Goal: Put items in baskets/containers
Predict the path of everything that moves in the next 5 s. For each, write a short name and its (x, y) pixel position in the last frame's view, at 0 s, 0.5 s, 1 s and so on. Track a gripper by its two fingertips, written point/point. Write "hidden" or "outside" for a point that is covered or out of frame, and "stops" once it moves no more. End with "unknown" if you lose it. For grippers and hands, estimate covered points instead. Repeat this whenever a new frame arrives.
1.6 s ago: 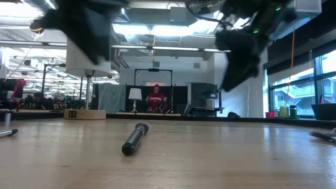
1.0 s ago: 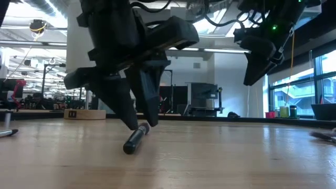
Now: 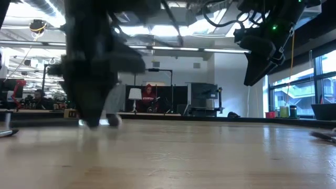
round-headed makeup brush: (66, 122) (50, 124) (38, 125) (38, 125) (38, 125) (37, 125) (37, 125) hidden hidden hidden hidden
robot's left gripper: (93, 125)/(96, 126) (21, 24)/(23, 22) (43, 69)/(44, 70) (70, 103)/(66, 104) (72, 102)/(67, 104) (56, 127)/(47, 132) (56, 130)/(54, 132) (59, 71)/(59, 71) outside outside outside

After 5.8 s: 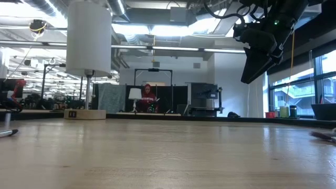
robot's left gripper: outside outside outside outside outside outside outside outside outside outside/(11, 93) outside/(11, 120)

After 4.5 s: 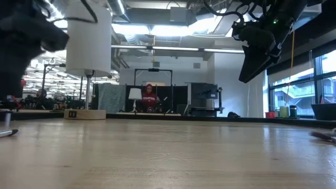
robot's left gripper: outside/(11, 93) outside/(11, 120) outside outside outside outside (1, 107)/(8, 107) (19, 21)/(20, 19) outside outside outside

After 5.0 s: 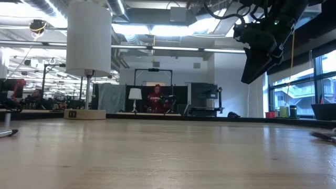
robot's left gripper: outside outside (146, 56)/(159, 47) (240, 110)/(258, 102) (186, 58)/(197, 57) (129, 49)/(139, 52) (124, 47)/(133, 48) (119, 44)/(127, 44) (118, 44)/(126, 44) stops
robot's right gripper: (244, 83)/(247, 83) (244, 83)/(247, 83) (256, 63)/(258, 65) (305, 82)/(309, 81) (333, 108)/outside outside outside outside outside outside outside

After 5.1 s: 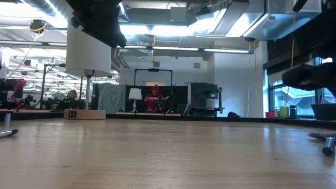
flat fluffy makeup brush: (327, 138) (320, 139) (313, 141) hidden hidden hidden hidden hidden hidden (286, 136) (286, 136)
thick-handled makeup brush: (330, 145) (326, 146) (322, 146) (312, 144) (306, 142) (306, 142) (306, 142) (301, 137) (270, 112) (229, 81) hidden
robot's left gripper: (116, 46)/(124, 46) (115, 44)/(123, 43) (115, 44)/(123, 43) (115, 44)/(123, 43) (125, 64)/(127, 67) (235, 74)/(245, 69) (316, 108)/outside (301, 141)/(316, 145) (272, 125)/(277, 127) (209, 75)/(213, 77) (143, 7)/(147, 6)
robot's right gripper: outside outside outside (335, 143)/(323, 144) (231, 97)/(231, 97) (234, 35)/(234, 36) (246, 35)/(246, 35) (248, 34)/(248, 34) (248, 34)/(248, 35) (246, 38)/(247, 39) outside/(214, 6)

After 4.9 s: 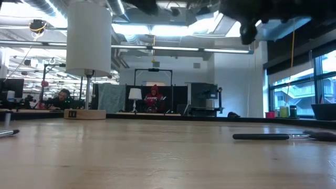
thick-handled makeup brush: hidden hidden hidden hidden hidden hidden hidden (64, 52) hidden (37, 86) (45, 89)
robot's left gripper: (152, 15)/(156, 15) outside outside outside outside outside outside outside outside outside outside
robot's right gripper: (219, 5)/(218, 11) outside/(167, 5) outside outside outside outside (138, 9)/(138, 13) (75, 30)/(78, 33) outside (12, 24)/(16, 28) (75, 55)/(74, 59)

